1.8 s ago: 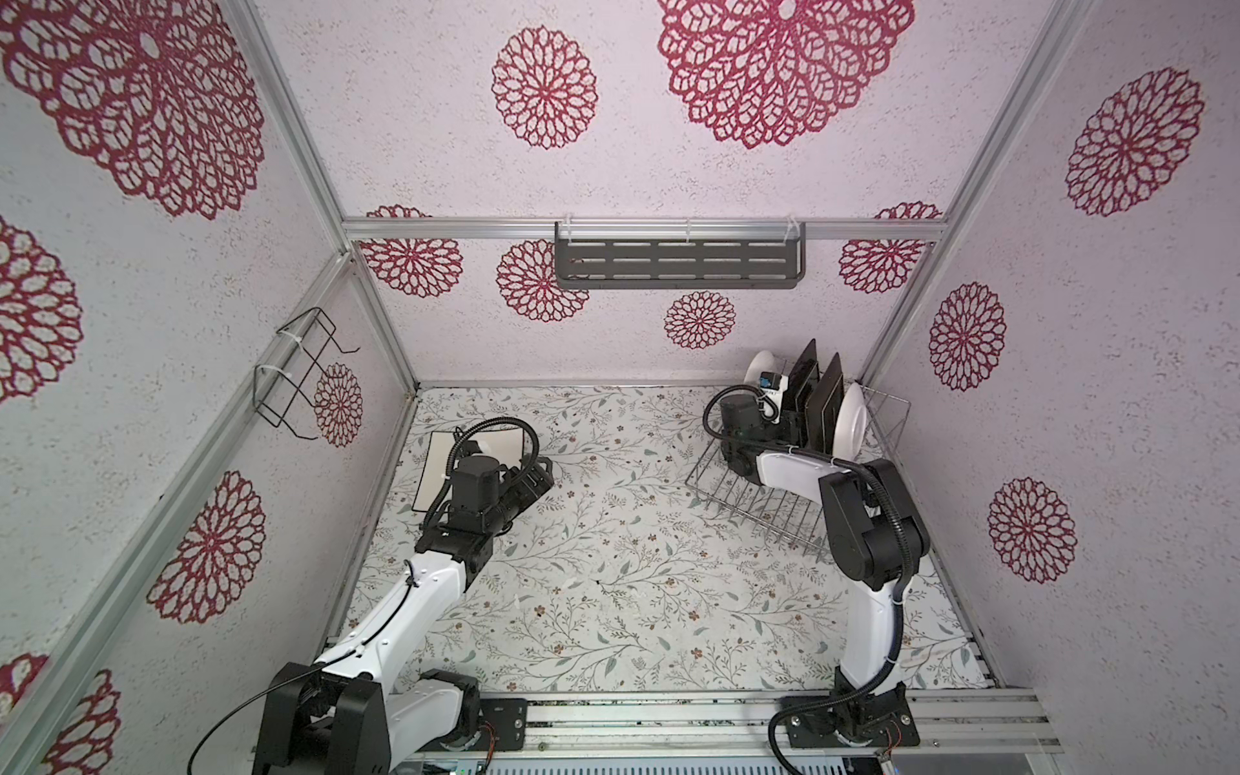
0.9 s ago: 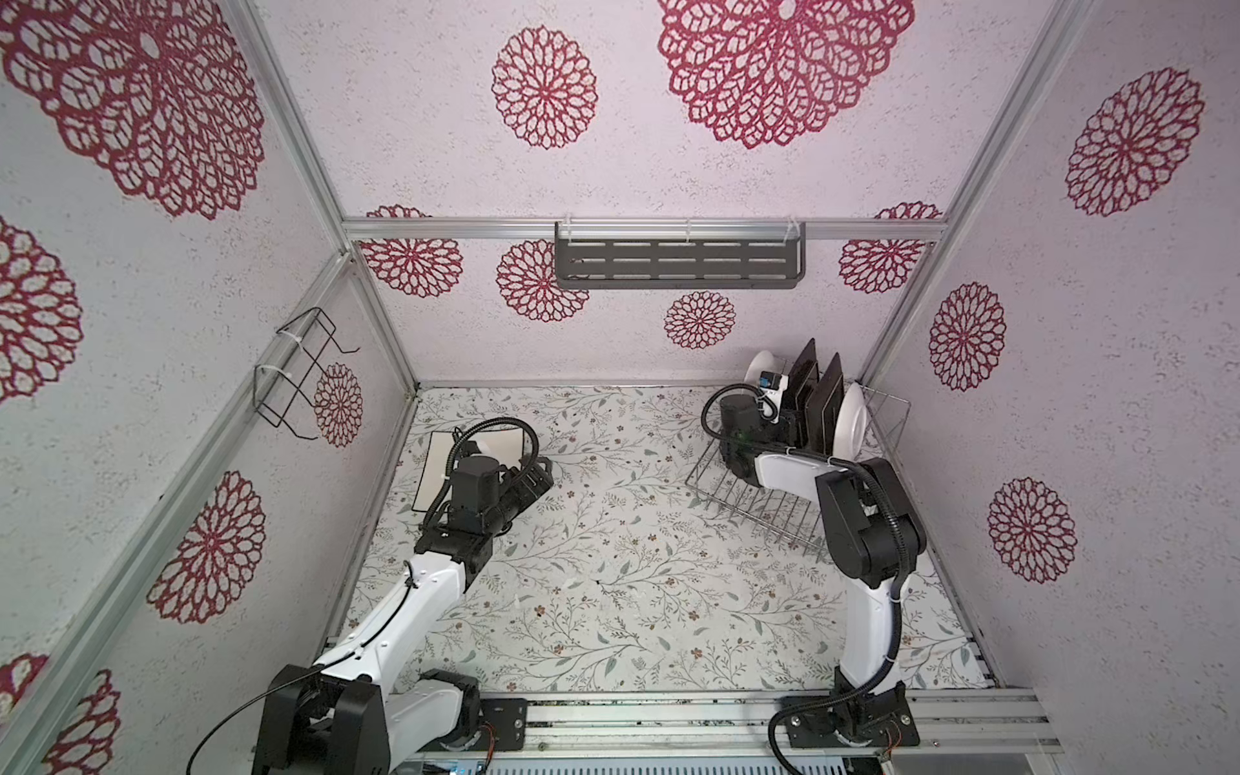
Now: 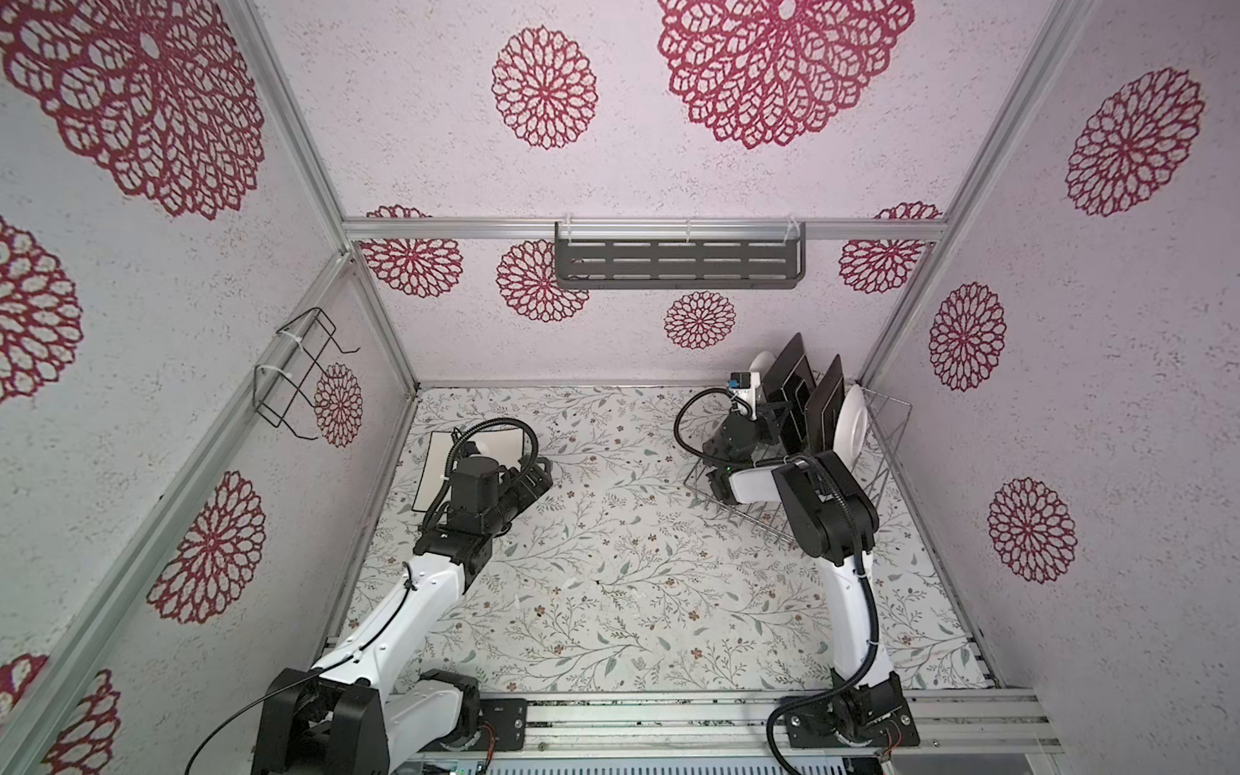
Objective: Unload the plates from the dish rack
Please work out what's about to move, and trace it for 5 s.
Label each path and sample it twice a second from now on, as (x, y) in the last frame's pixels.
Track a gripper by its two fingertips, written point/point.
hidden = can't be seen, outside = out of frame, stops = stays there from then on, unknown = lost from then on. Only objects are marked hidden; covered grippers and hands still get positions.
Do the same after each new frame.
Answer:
square floral plate: (789, 391) (784, 396) (782, 397) (781, 398) (783, 403) (783, 401) (775, 394) (767, 387) (771, 377) (763, 370) (756, 372)
robot's right gripper: (786, 402)/(790, 403) (778, 404)/(782, 404) (776, 400)/(780, 400) (773, 396)/(777, 395) (773, 387)/(777, 387) (772, 384)/(776, 384) (767, 375)/(771, 374) (758, 370)/(762, 369) (764, 359)/(767, 359) (753, 355)/(757, 354) (743, 358)/(747, 357)

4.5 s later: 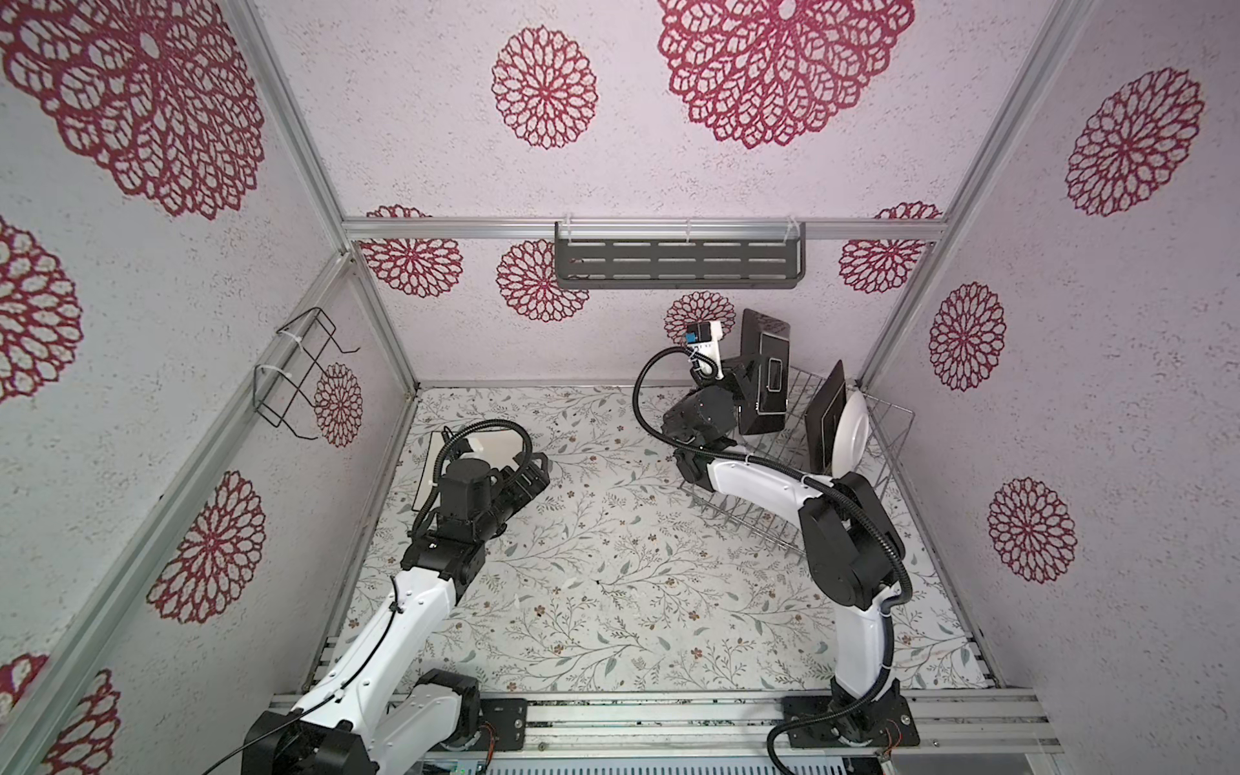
square floral plate: (763, 370) (755, 372) (764, 361) (761, 359) (714, 422) (682, 430) (652, 439) (626, 449) (614, 445) (606, 447) (594, 443)
robot's left gripper: (513, 486)/(546, 457) (518, 486)/(551, 458) (519, 488)/(553, 459) (520, 486)/(554, 458) (521, 483)/(555, 454) (529, 478)/(555, 448) (537, 484)/(559, 452) (543, 486)/(561, 455) (548, 495)/(563, 465) (560, 482)/(569, 459) (568, 475)/(573, 459)
robot's right gripper: (755, 355)/(759, 354) (743, 357)/(747, 357) (764, 344)/(770, 344) (785, 343)/(792, 344) (751, 410)/(755, 412) (720, 427)/(723, 429) (690, 438)/(692, 441) (663, 452)/(665, 454) (657, 450)/(659, 452) (647, 455)/(649, 457) (637, 449)/(639, 451)

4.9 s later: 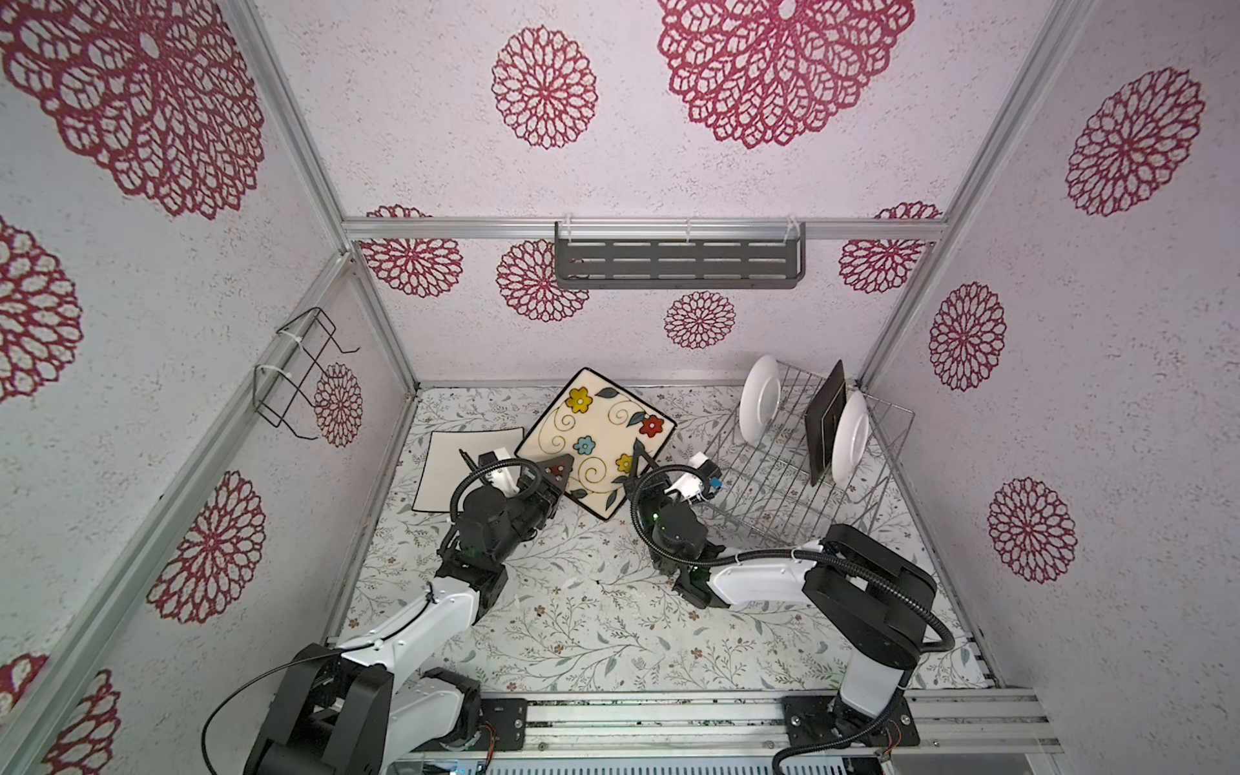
square floral plate: (595, 444) (593, 442) (591, 440) (588, 438) (580, 443) (556, 438) (521, 436) (492, 441) (476, 448) (472, 454) (470, 460)
robot's left gripper: (566, 476)/(572, 458) (569, 473)/(573, 462) (570, 470)/(572, 463) (568, 465)/(570, 460) (558, 466)/(559, 462) (540, 458)/(541, 453) (503, 459)/(504, 453) (478, 467)/(478, 462) (469, 474)/(468, 468) (460, 482)/(460, 476) (462, 488)/(461, 482)
robot's right gripper: (637, 449)/(639, 451) (636, 448)/(638, 450) (633, 448)/(634, 450) (630, 446)/(631, 448) (622, 440)/(626, 454) (625, 433)/(628, 451) (631, 428)/(634, 447) (609, 416)/(620, 435) (605, 425)/(620, 444) stops

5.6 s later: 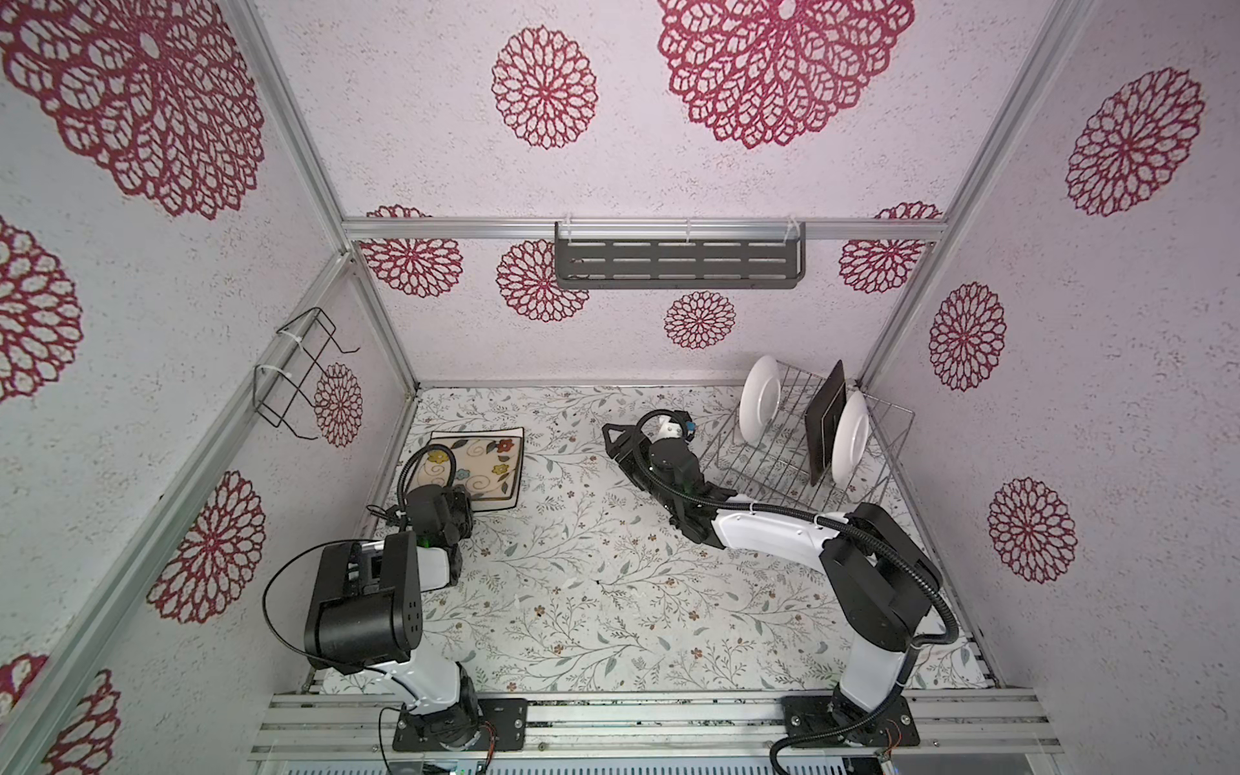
robot's left gripper: (461, 492)/(460, 486) (463, 495)/(461, 485) (465, 506)/(464, 479) (463, 509)/(462, 472) (462, 506)/(463, 464) (466, 505)/(468, 462) (463, 510)/(469, 466) (464, 514)/(470, 469) (455, 516)/(464, 471) (474, 495)/(498, 457) (510, 509)/(537, 475)
robot's right gripper: (605, 426)/(621, 445) (606, 426)/(621, 445) (606, 427)/(621, 446) (610, 438)/(626, 456) (612, 438)/(629, 457) (619, 433)/(634, 453) (620, 437)/(636, 457) (625, 439)/(640, 458) (640, 436)/(657, 455) (685, 434)/(720, 449) (757, 426)/(810, 441)

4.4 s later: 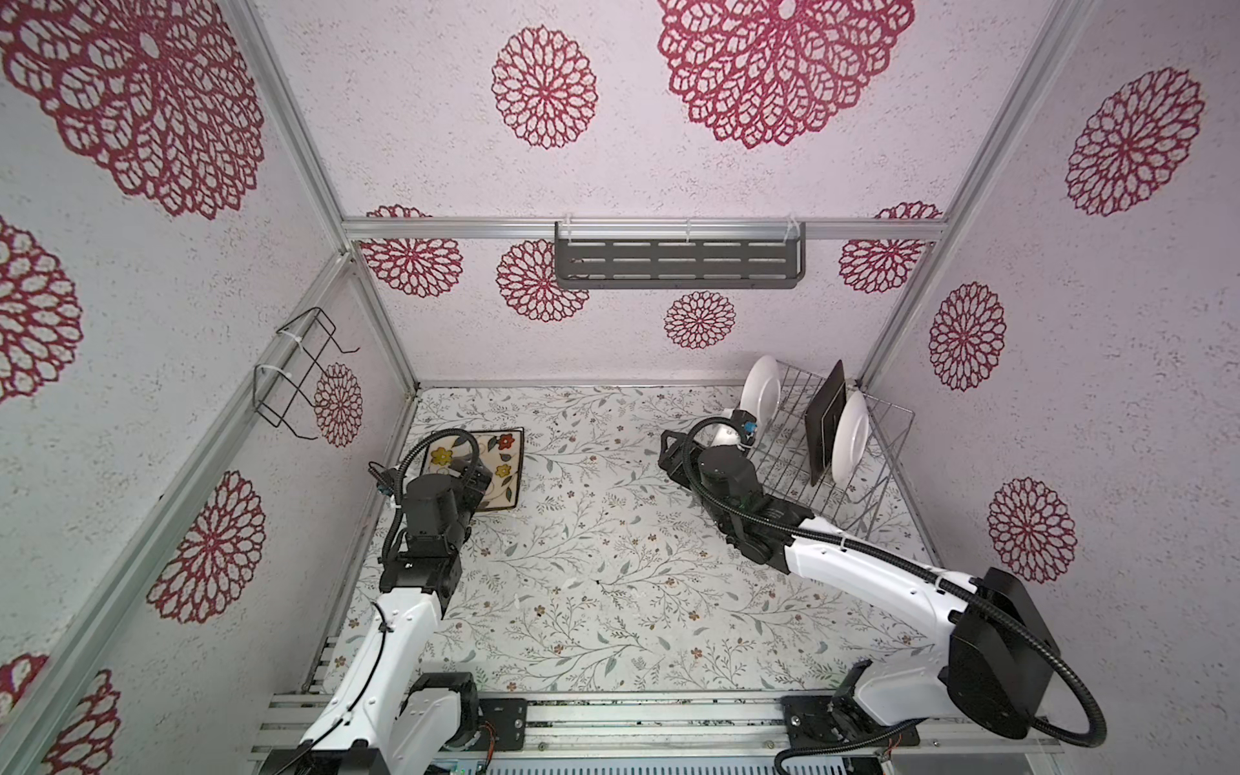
robot's left gripper: (456, 498)/(477, 457) (503, 509)/(531, 474) (520, 503)/(549, 470) (530, 500)/(558, 468) (538, 500)/(566, 470) (546, 497)/(574, 467) stops
robot's right gripper: (665, 434)/(693, 451) (738, 433)/(790, 446) (767, 411)/(812, 420) (774, 409)/(815, 415) (797, 410)/(834, 417) (803, 417)/(830, 422) (810, 417)/(830, 422) (816, 419)/(830, 422) stops

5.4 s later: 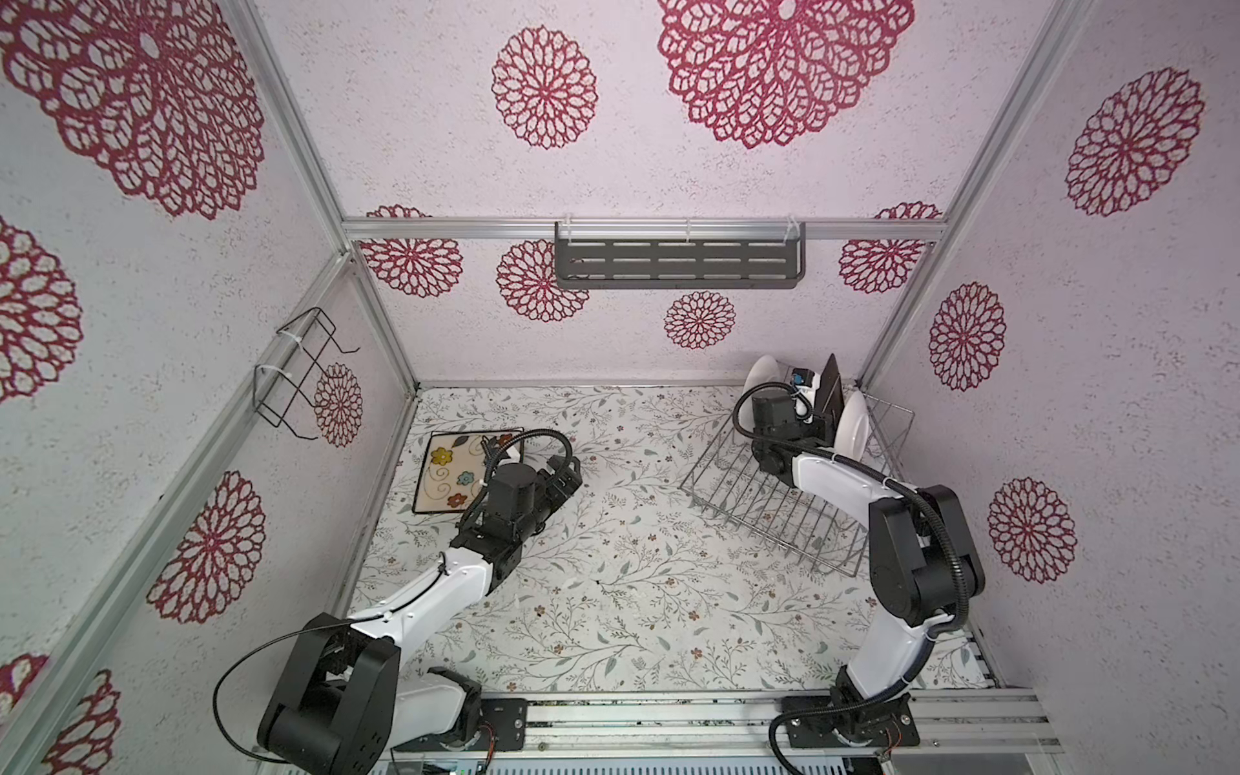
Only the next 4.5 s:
square black plate: (827, 413) (827, 403) (829, 389) (829, 379) (831, 368) (834, 355) (770, 408) (709, 449) (674, 454) (663, 453)
robot's left gripper: (550, 491)/(577, 461) (550, 491)/(577, 461) (550, 490)/(577, 460) (550, 490)/(577, 460) (550, 490)/(577, 460) (557, 485)/(585, 455) (557, 477)/(581, 448) (567, 478)/(591, 452) (591, 484)/(612, 459) (604, 481)/(615, 464)
robot's right gripper: (821, 417)/(830, 418) (822, 410)/(830, 411) (819, 399)/(828, 400) (823, 387)/(832, 388) (823, 378)/(832, 379) (848, 369)/(860, 373) (791, 427)/(799, 430) (733, 462)/(737, 467) (695, 471)/(697, 475) (694, 465)/(696, 469)

